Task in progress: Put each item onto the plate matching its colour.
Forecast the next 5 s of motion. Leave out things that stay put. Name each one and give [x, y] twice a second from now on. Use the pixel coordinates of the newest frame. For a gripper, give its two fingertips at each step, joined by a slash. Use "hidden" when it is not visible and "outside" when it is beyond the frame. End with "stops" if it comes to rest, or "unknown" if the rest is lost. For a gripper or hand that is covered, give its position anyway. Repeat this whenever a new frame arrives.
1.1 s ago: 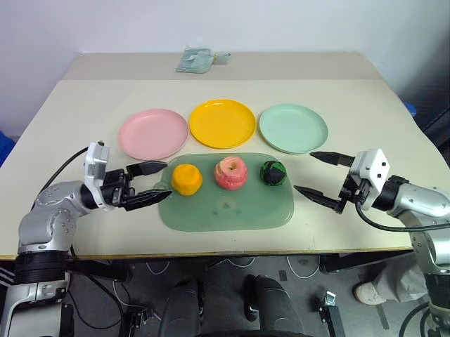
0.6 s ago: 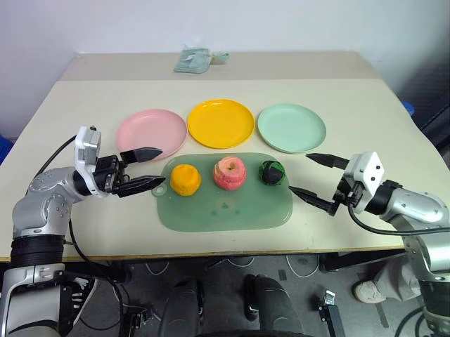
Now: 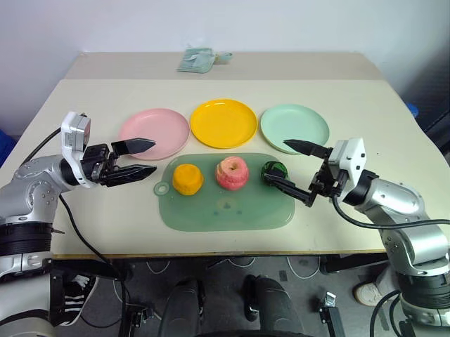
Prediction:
yellow-orange fruit: [188, 179] [188, 179] [188, 179] [189, 179] [190, 180] [195, 166] [211, 111] [220, 121] [217, 125] stops
left gripper: [156, 143]/[157, 168] [162, 149]/[166, 175] [169, 153]/[176, 180] [177, 157]/[183, 181] [185, 162]/[192, 182] [193, 149]/[201, 167] [204, 98]/[222, 108] [218, 105]/[239, 115] [226, 128]/[236, 145] [233, 150]/[236, 173] [236, 152]/[242, 176]
right gripper: [283, 142]/[264, 175] [281, 140]/[261, 173] [277, 145]/[260, 179] [272, 155]/[257, 191] [268, 158]/[255, 195] [272, 150]/[256, 186] [294, 116]/[267, 145] [299, 117]/[270, 145] [295, 134]/[271, 164] [294, 148]/[274, 182] [297, 152]/[278, 186]

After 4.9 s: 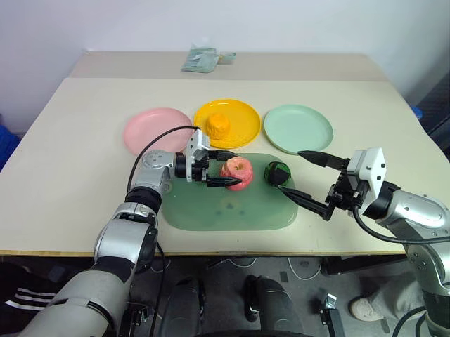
pink-red apple: [236, 173] [210, 149] [144, 114] [161, 123] [150, 119] [134, 133] [132, 138] [131, 138] [130, 138] [131, 138] [134, 138]
small green and black watermelon: [275, 173] [275, 173] [275, 173] [275, 173] [275, 173] [273, 173] [278, 162] [288, 145] [297, 128] [303, 122] [306, 121]
left gripper: [238, 155]/[243, 180] [205, 133]/[216, 150] [134, 103]/[155, 110] [134, 104]/[162, 113] [170, 150]/[173, 176] [172, 150]/[175, 177] [173, 145]/[177, 172] [174, 138]/[179, 164] [176, 131]/[182, 157] [178, 133]/[184, 158] [181, 137]/[187, 161]
right gripper: [297, 152]/[278, 187] [286, 143]/[266, 177] [256, 125]/[235, 159] [257, 125]/[235, 157] [271, 150]/[252, 174] [271, 160]/[258, 174] [278, 152]/[265, 162] [287, 135]/[272, 143] [296, 117]/[280, 125] [308, 121]/[288, 134] [320, 137]/[294, 161]

